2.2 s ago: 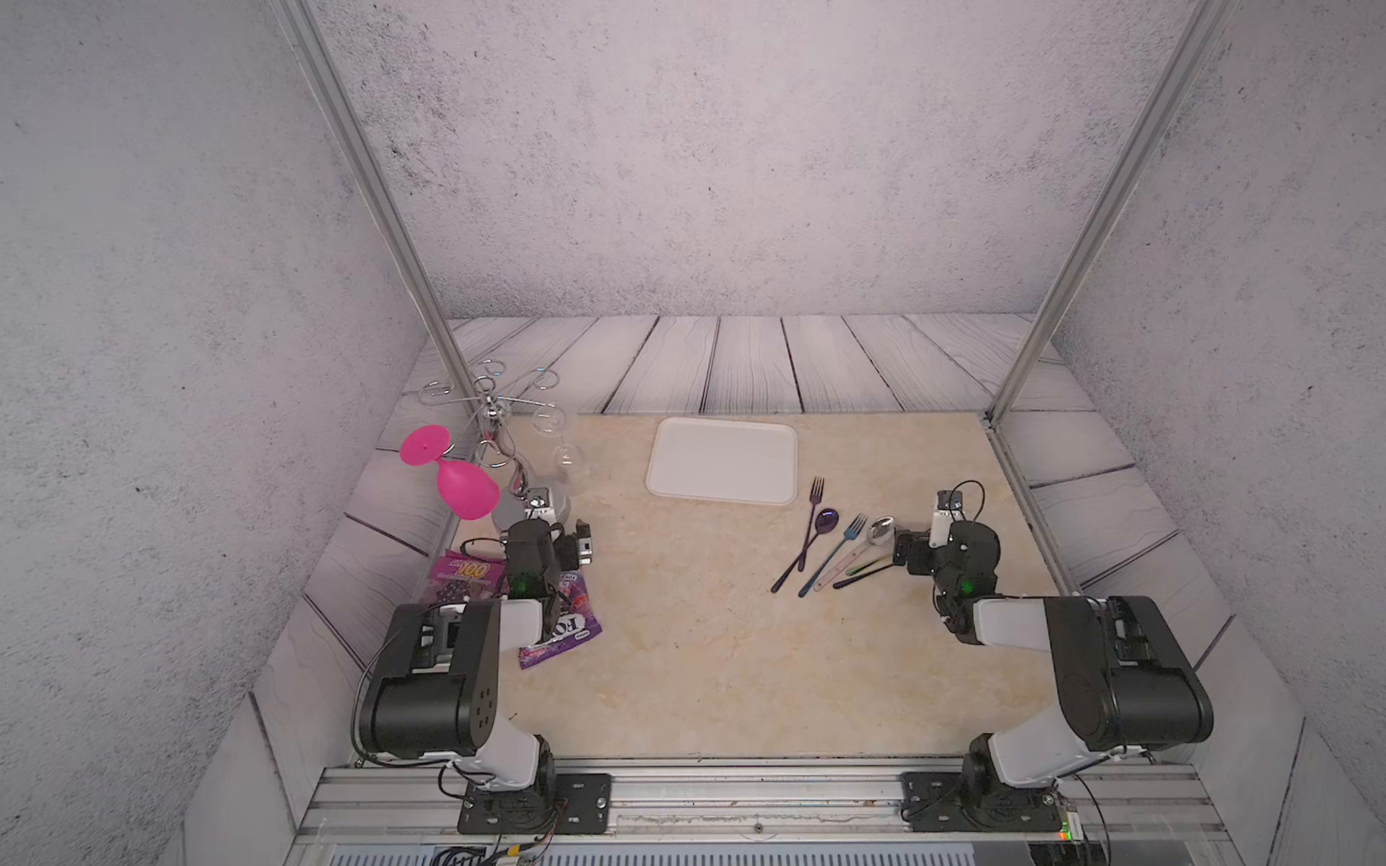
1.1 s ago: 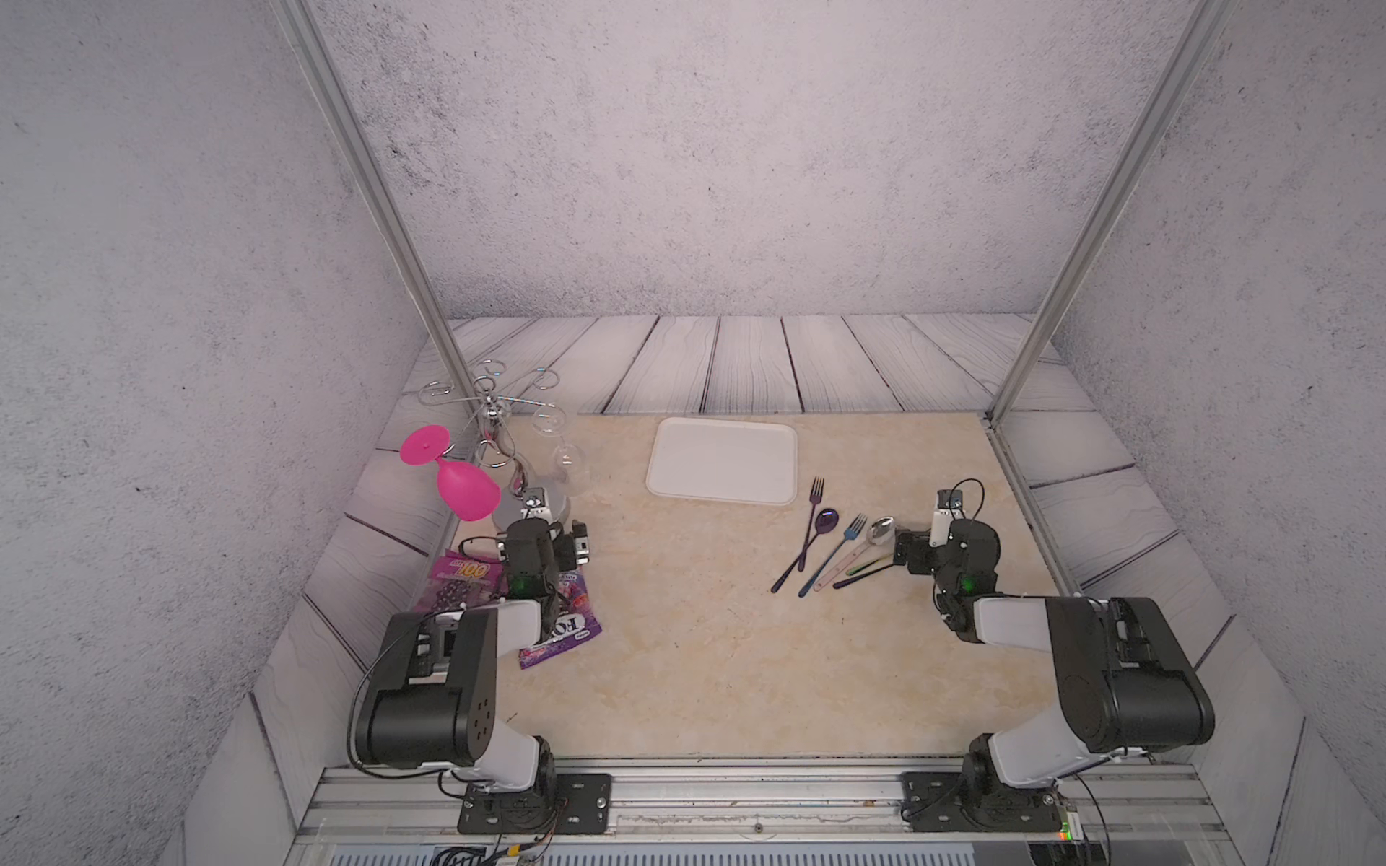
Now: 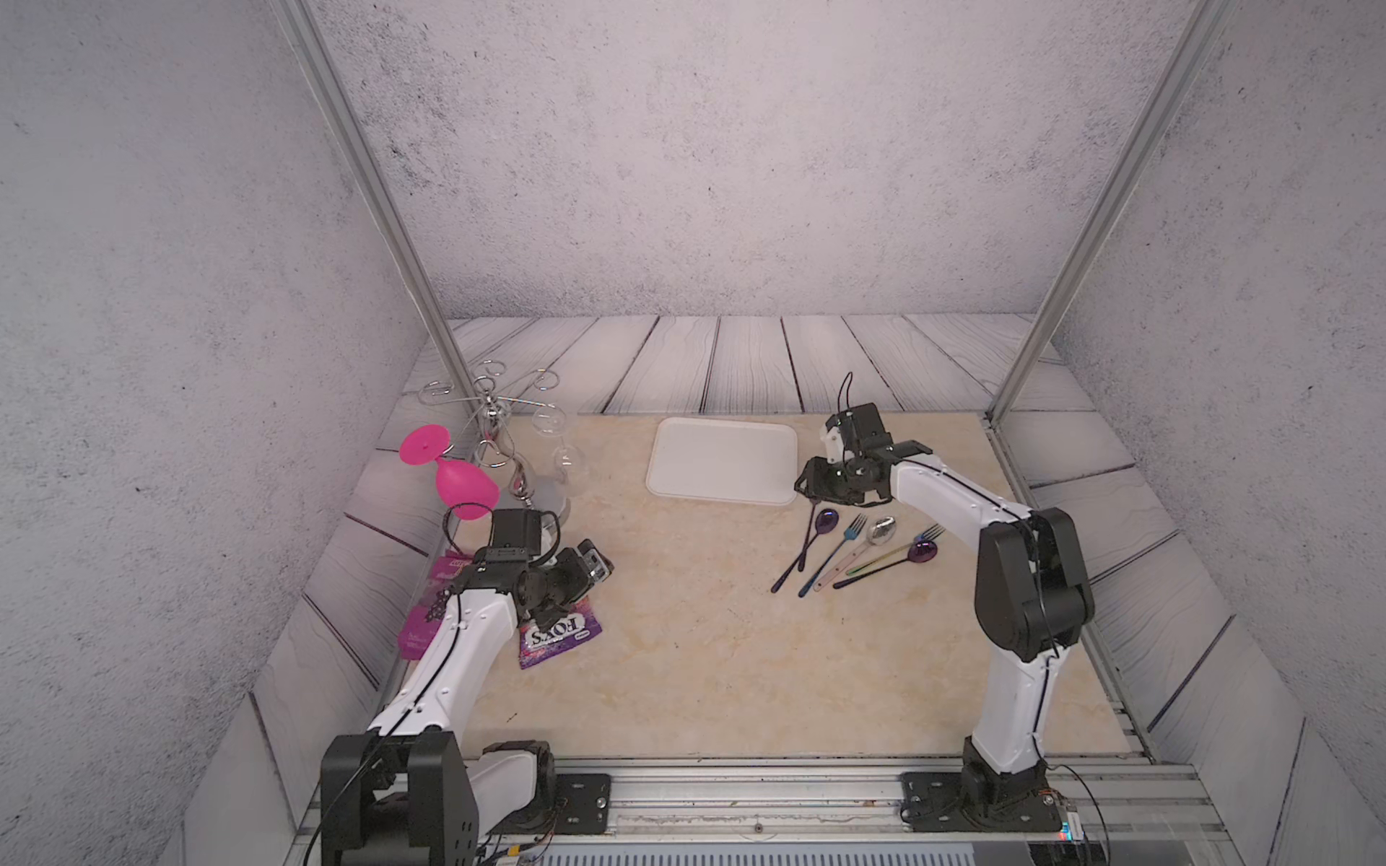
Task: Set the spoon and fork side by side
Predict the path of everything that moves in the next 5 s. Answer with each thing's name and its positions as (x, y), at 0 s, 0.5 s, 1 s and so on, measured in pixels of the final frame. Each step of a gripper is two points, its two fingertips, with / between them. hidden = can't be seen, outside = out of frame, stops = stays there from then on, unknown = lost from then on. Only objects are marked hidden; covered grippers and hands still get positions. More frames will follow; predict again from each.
white tray: (723, 461) (723, 461) (721, 465) (714, 511) (717, 591) (725, 628) (725, 628) (718, 628) stops
robot's left gripper: (572, 602)/(612, 565) (585, 592)/(629, 566) (578, 590)/(624, 566) (574, 587)/(621, 564) (584, 588)/(631, 566) (604, 590)/(652, 572) (585, 588)/(637, 569) (584, 599)/(635, 577) (590, 598)/(639, 576) stops
robot's right gripper: (799, 486)/(818, 490) (794, 489)/(807, 493) (790, 490)/(793, 491) (787, 541)/(787, 541) (816, 632)/(816, 632) (819, 667)/(823, 668) (800, 643)/(823, 647) (787, 644)/(808, 647) (807, 631)/(835, 633) (822, 521)/(844, 525) (801, 508)/(813, 509)

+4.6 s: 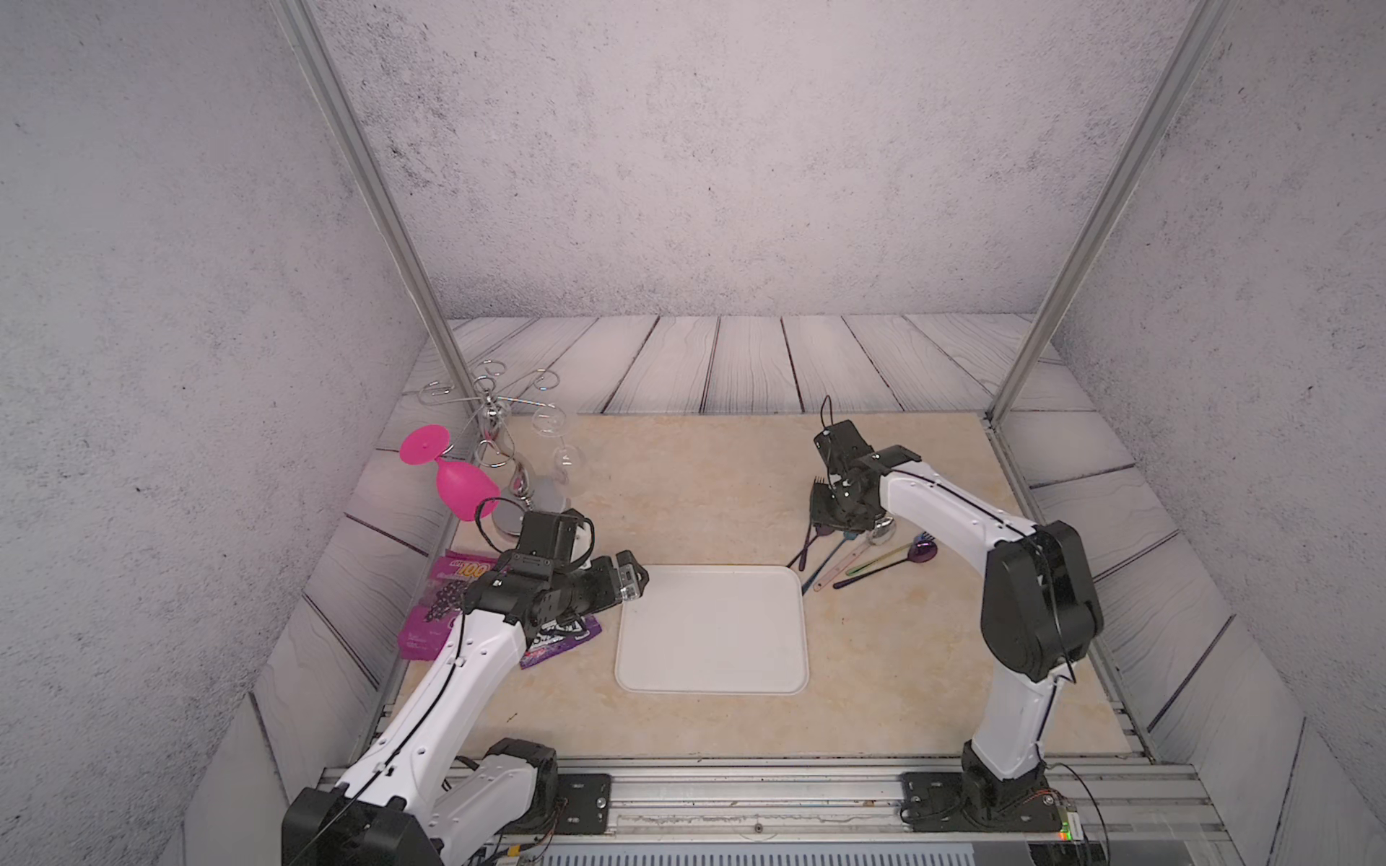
purple fork: (810, 520) (810, 520) (810, 520) (811, 520) (815, 508) (817, 494) (749, 562) (677, 614) (648, 632) (635, 621) (635, 625)
robot's left gripper: (598, 596)/(647, 576) (599, 598)/(648, 579) (597, 599)/(647, 582) (596, 599)/(646, 582) (594, 598)/(645, 581) (588, 589)/(639, 574) (551, 572)/(608, 559) (535, 581)/(595, 568) (537, 584)/(597, 571) stops
robot's right gripper: (817, 520)/(837, 523) (800, 508)/(812, 510) (806, 515)/(817, 517) (810, 514)/(816, 516) (816, 510)/(816, 510) (823, 468)/(823, 468) (736, 564)/(736, 564) (679, 601)/(679, 601) (646, 619)/(646, 619) stops

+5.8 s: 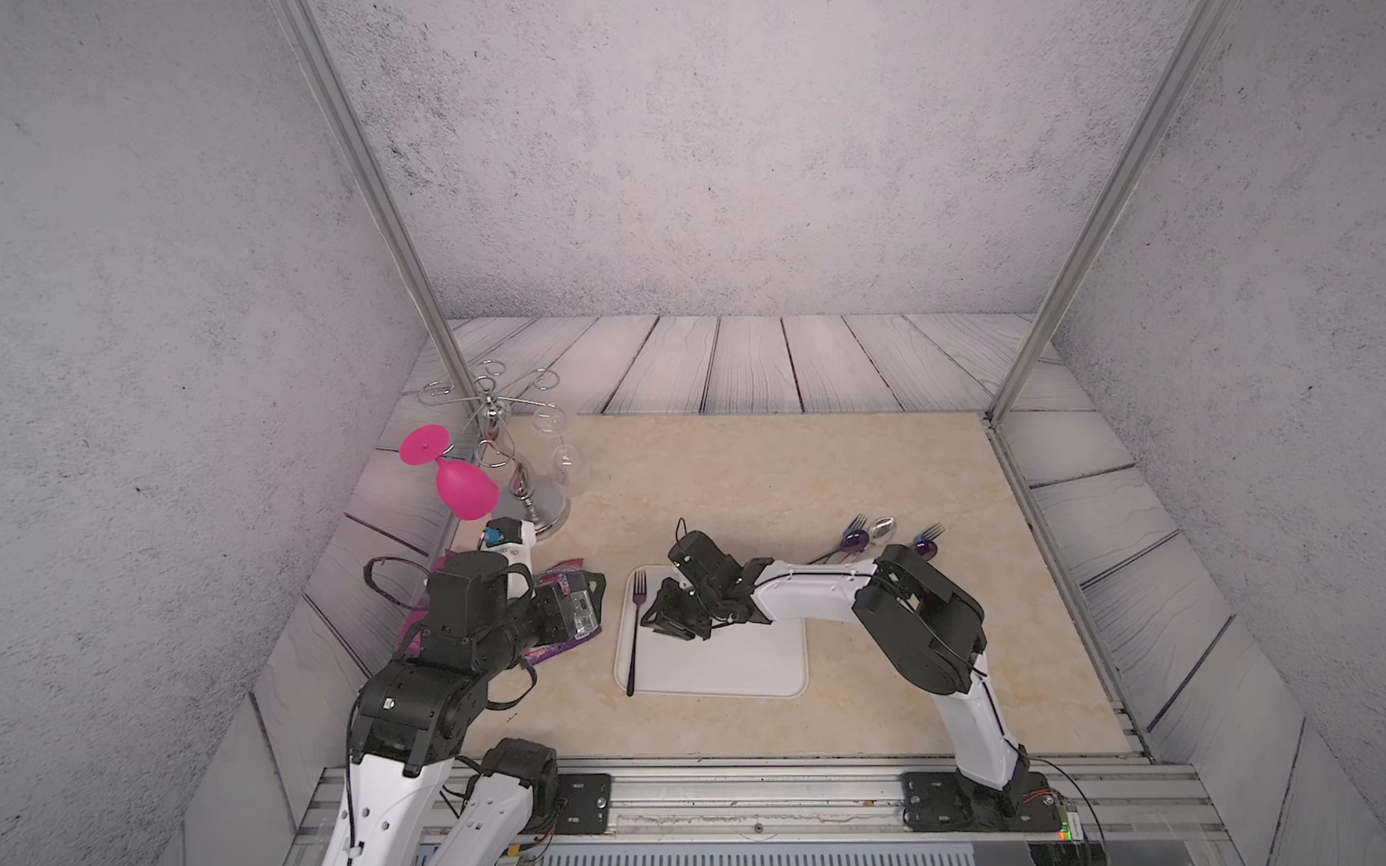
robot's right gripper: (642, 625)/(653, 630) (634, 637)/(640, 640) (630, 633)/(630, 633) (635, 628)/(635, 628) (639, 633)/(639, 633) (635, 629)/(650, 635) (642, 605)/(660, 611) (631, 601)/(649, 606) (626, 602)/(643, 607) (730, 573)/(748, 576) (825, 546)/(836, 552)

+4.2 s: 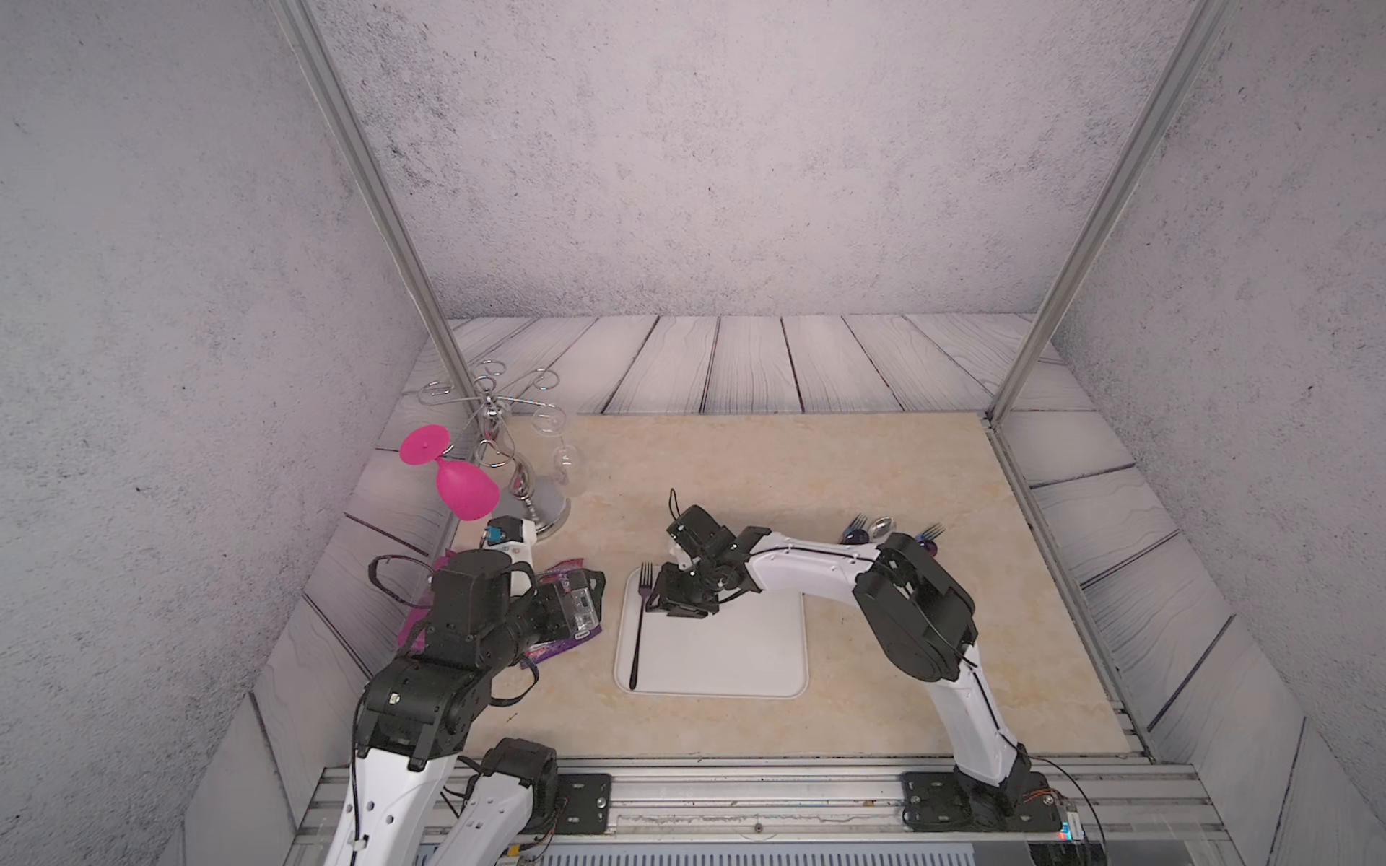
dark purple spoon: (832, 552) (832, 552) (832, 552) (832, 552) (825, 547) (816, 540) (821, 527) (767, 557) (726, 584) (691, 607) (663, 626)
robot's right gripper: (648, 608)/(666, 612) (812, 541)/(829, 548) (813, 546)/(824, 552) (805, 555)/(815, 561) (810, 551)/(817, 555) (817, 535)/(817, 535) (824, 519)/(824, 519) (792, 528)/(792, 528) (679, 628)/(679, 628) (663, 622)/(663, 622) (663, 625)/(663, 625)

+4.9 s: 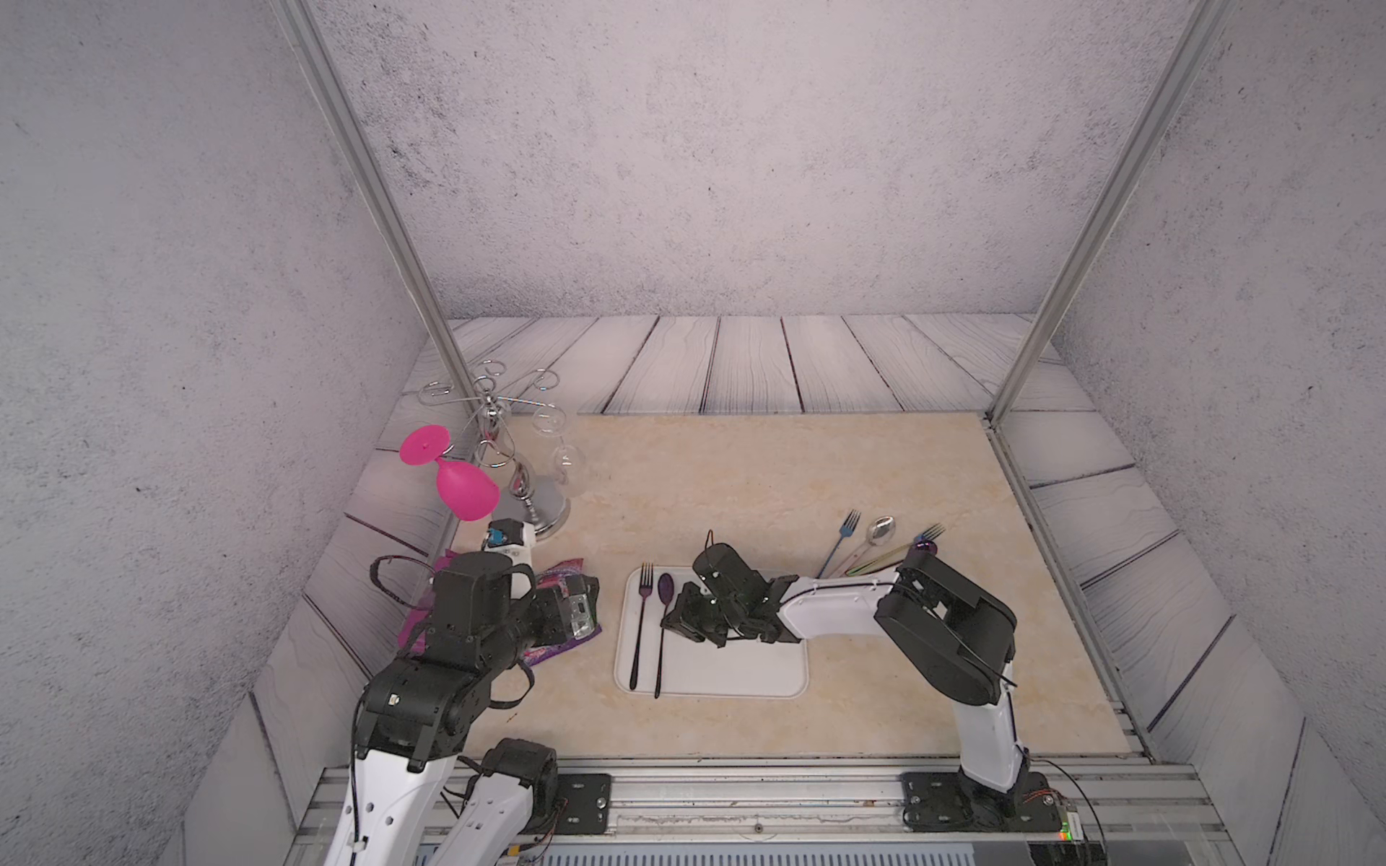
robot's left gripper: (535, 593)/(597, 583) (535, 593)/(597, 583) (537, 593)/(598, 584) (538, 594)/(599, 584) (538, 594)/(599, 584) (538, 594)/(599, 584) (573, 601)/(626, 588) (645, 611)/(676, 615) (663, 610)/(681, 613) (667, 616)/(680, 618) (674, 615)/(677, 616)
robot's right gripper: (664, 625)/(664, 625) (665, 623)/(665, 623) (663, 623)/(671, 628) (663, 642)/(672, 649) (658, 645)/(661, 647) (662, 640)/(664, 641) (688, 614)/(701, 619) (824, 564)/(838, 569) (840, 576)/(853, 580) (839, 582)/(851, 586) (841, 587)/(852, 591)

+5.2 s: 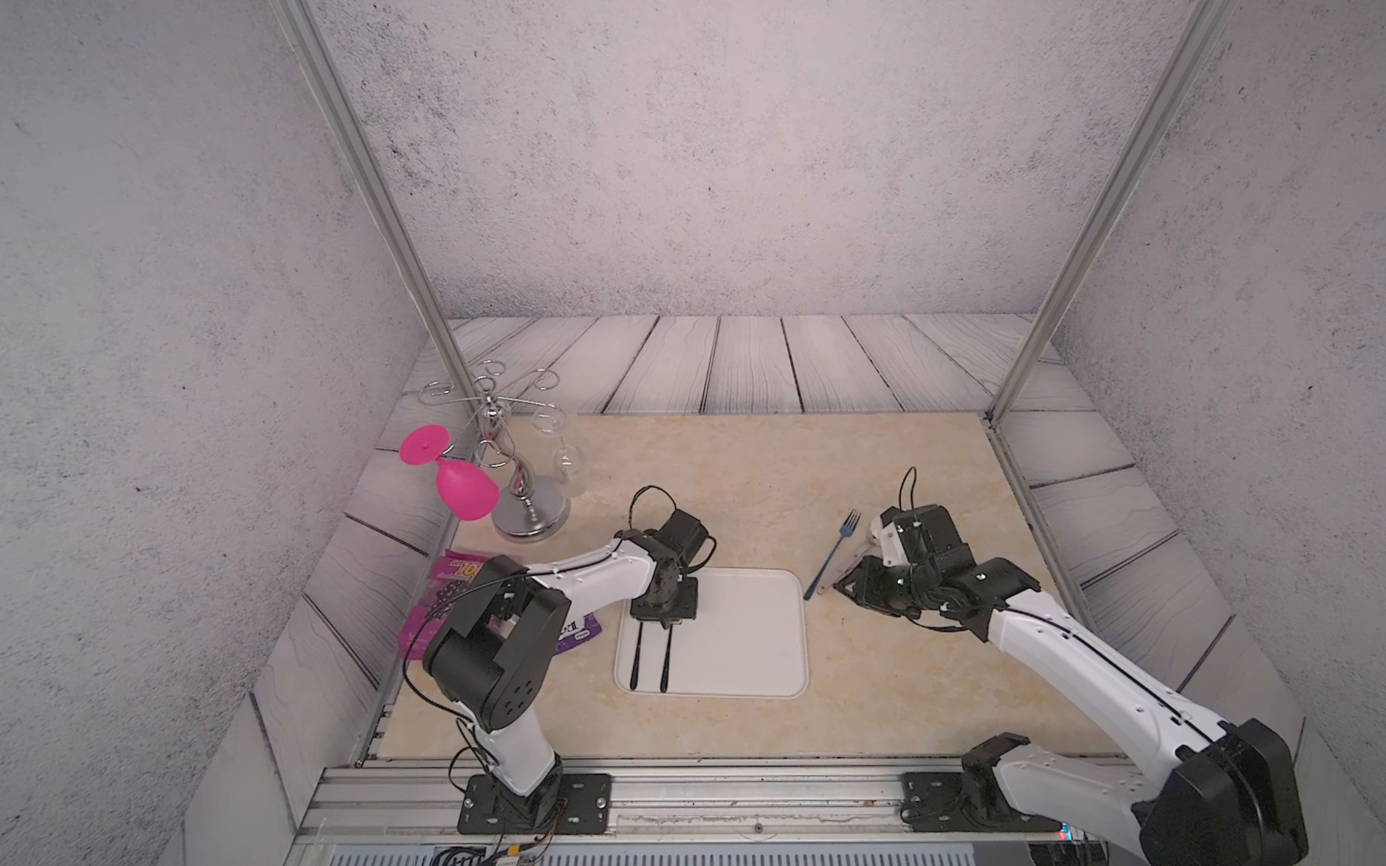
blue fork: (834, 552) (834, 552) (834, 552) (834, 552) (834, 552) (834, 552) (834, 548) (797, 571) (730, 632) (697, 630) (697, 619)
robot's left gripper: (674, 615)/(677, 615) (668, 616)/(672, 616) (658, 618)/(672, 618) (625, 556)/(683, 559) (581, 562)/(644, 567) (580, 560)/(643, 567) (580, 561)/(643, 568) (565, 558)/(630, 562) (539, 561)/(607, 560) stops
robot's right gripper: (842, 587)/(853, 591) (842, 588)/(853, 592) (845, 591)/(857, 595) (869, 553)/(887, 558) (841, 537)/(855, 541) (832, 541)/(842, 545) (836, 537)/(836, 537) (839, 507)/(839, 507) (727, 613)/(727, 613) (694, 613)/(694, 613) (693, 602)/(693, 602)

